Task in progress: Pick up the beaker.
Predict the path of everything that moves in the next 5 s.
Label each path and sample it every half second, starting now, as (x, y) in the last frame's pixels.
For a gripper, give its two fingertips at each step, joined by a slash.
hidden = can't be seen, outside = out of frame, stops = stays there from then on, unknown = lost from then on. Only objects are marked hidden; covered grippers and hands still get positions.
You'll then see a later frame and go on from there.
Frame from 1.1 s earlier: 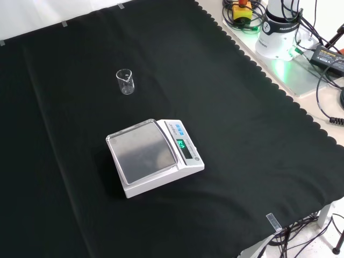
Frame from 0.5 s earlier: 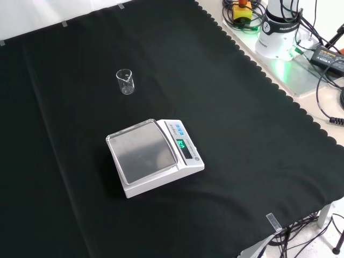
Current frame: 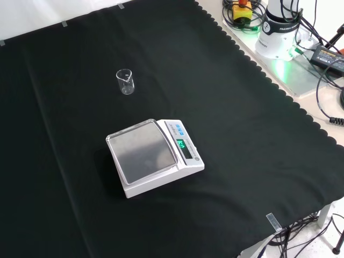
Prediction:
clear glass beaker: (125, 82) (125, 82) (125, 82) (125, 82) (125, 82) (126, 82) (126, 82) (127, 82) (128, 81) (130, 80) (131, 77)
robot gripper: outside outside outside outside (86, 39)/(113, 35) (90, 60)/(116, 54) (98, 70)/(123, 63) (105, 79)/(130, 72) (111, 84)/(134, 77) (115, 81)/(135, 75) (117, 78)/(136, 72)

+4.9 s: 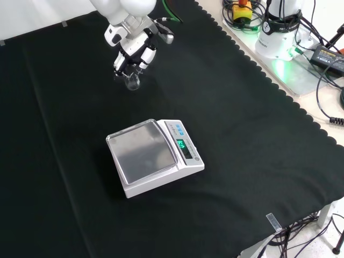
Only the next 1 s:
clear glass beaker: (131, 78) (130, 71) (127, 49)
robot gripper: (117, 79)/(136, 74) (116, 71)/(135, 66) (112, 49)/(134, 43)

